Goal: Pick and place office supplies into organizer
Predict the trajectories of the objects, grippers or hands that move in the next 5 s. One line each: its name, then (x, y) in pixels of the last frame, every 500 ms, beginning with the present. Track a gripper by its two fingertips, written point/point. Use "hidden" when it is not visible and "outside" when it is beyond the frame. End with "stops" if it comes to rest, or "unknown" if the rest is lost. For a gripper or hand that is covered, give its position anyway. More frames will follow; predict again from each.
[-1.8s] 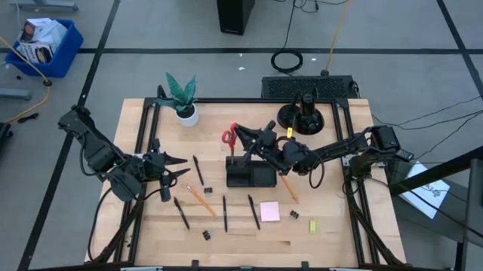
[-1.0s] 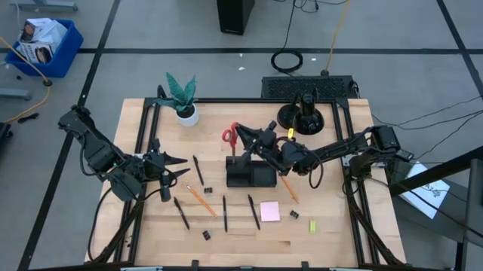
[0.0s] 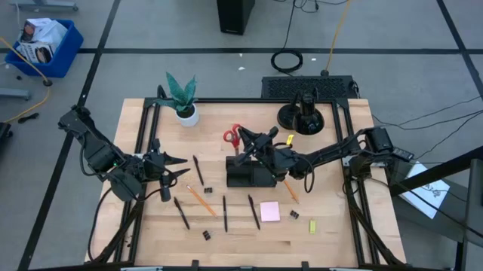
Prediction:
red-handled scissors: (235, 142) (237, 142) (239, 142) (239, 142) (239, 143) (240, 143) (239, 146) (239, 151) stops
robot's right gripper: (239, 128)/(240, 127) (243, 128)/(244, 128) (243, 129)/(244, 129) (244, 129)/(245, 129) (244, 130)/(245, 130) (245, 131)/(246, 131) (244, 134)/(245, 133) (243, 138)/(244, 138) (246, 140)/(246, 140) (246, 141)/(247, 141) (247, 144)/(247, 144)

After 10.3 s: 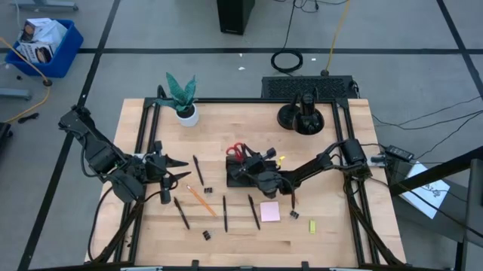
red-handled scissors: (239, 155) (240, 157) (240, 156) (239, 155) (238, 155) (235, 157) (232, 159) (232, 163) stops
robot's right gripper: (243, 145)/(243, 145) (245, 145)/(245, 145) (245, 146)/(246, 146) (244, 147)/(247, 146) (244, 147)/(247, 146) (240, 150)/(245, 147) (238, 152)/(246, 147) (238, 152)/(246, 147) (239, 156)/(248, 149) (245, 160)/(253, 152) (247, 157)/(256, 149)

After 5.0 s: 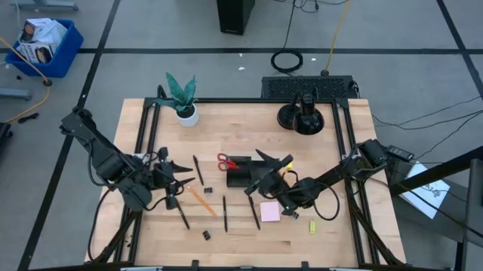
robot's right gripper: (247, 157)/(256, 149) (251, 154)/(260, 147) (263, 155)/(272, 147) (273, 166)/(282, 156) (273, 167)/(282, 158) (293, 146)/(303, 136) (304, 145)/(313, 134) (304, 141)/(313, 130) (306, 138)/(316, 128) (325, 119)/(335, 109) (341, 104)/(351, 94)

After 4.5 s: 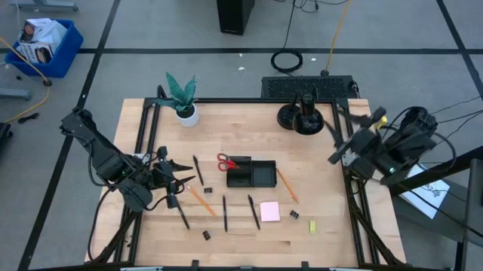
robot's right gripper: (325, 119)/(335, 109) (341, 104)/(351, 94) (340, 108)/(350, 98) (350, 99)/(359, 87) (372, 94)/(379, 77) (366, 118)/(369, 101) (360, 137)/(362, 122) (348, 138)/(352, 125) (336, 156)/(338, 144) (329, 182)/(332, 170) (312, 195)/(316, 184)

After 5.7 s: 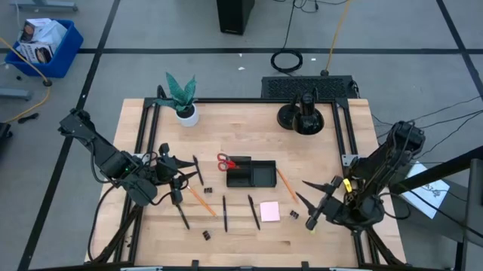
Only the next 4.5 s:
robot's right gripper: (296, 193)/(302, 183) (293, 190)/(300, 180) (283, 165)/(291, 156) (281, 158)/(290, 149) (287, 149)/(295, 138) (294, 155)/(298, 142) (292, 174)/(292, 162) (294, 182)/(295, 172) stops

